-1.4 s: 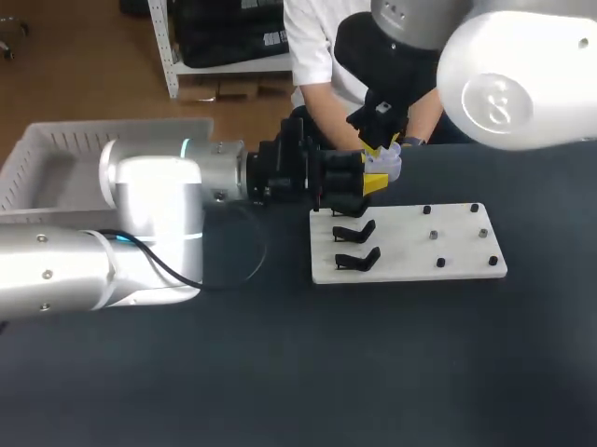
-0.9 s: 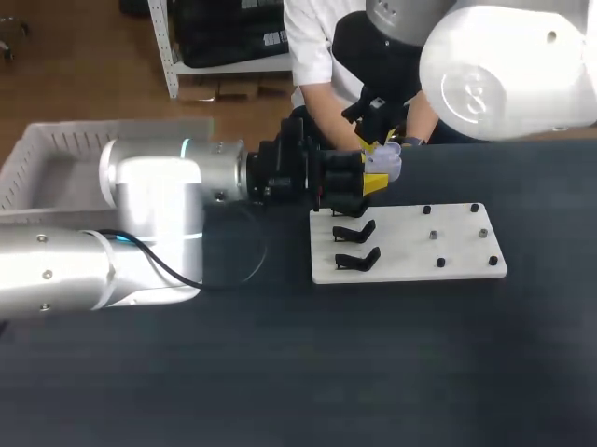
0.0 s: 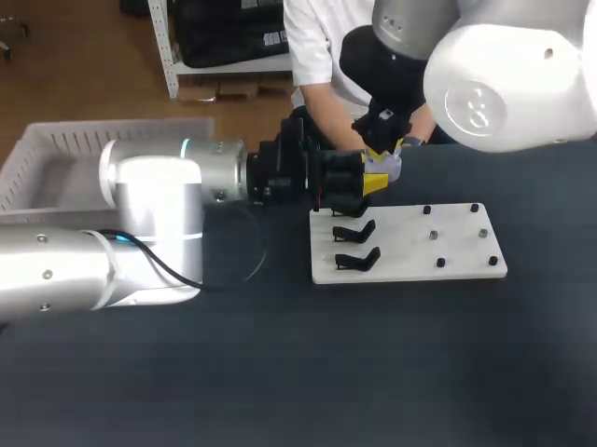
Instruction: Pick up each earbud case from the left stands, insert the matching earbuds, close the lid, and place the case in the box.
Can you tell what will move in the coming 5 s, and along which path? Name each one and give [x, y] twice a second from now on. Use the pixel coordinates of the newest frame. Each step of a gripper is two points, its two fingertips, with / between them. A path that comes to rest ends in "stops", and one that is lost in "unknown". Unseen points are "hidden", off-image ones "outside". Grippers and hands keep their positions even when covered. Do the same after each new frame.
robot's right gripper: [382, 156]/[389, 151] [381, 156]/[389, 150] [379, 155]/[386, 150] [377, 157]/[384, 151] [377, 156]/[384, 150] [378, 158]/[385, 152] [378, 161]/[386, 155] [378, 161]/[385, 155] [375, 165]/[389, 152] [366, 136]/[381, 124] [373, 131]/[393, 120]

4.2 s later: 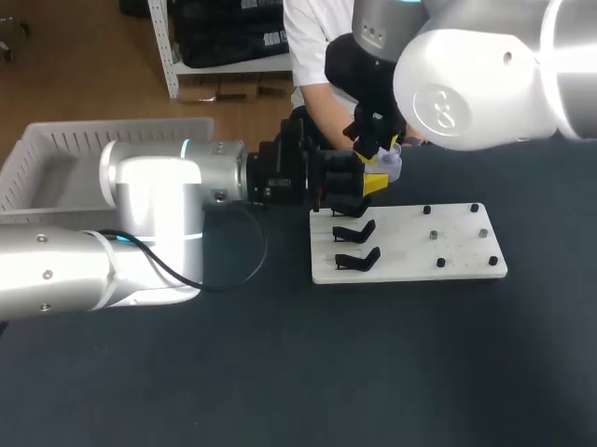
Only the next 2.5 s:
lavender earbud case: [382, 164] [383, 164] [383, 164] [383, 164] [353, 150] [310, 129]
robot's left gripper: [385, 168]/[387, 178] [385, 168]/[387, 178] [385, 168]/[387, 178] [385, 168]/[386, 178] [369, 155]/[370, 165] [258, 114]/[261, 125]
robot's right gripper: [372, 161]/[385, 148] [366, 126]/[385, 114] [376, 137]/[395, 127] [385, 147]/[405, 138] [409, 136]/[454, 125] [434, 176]/[495, 169]

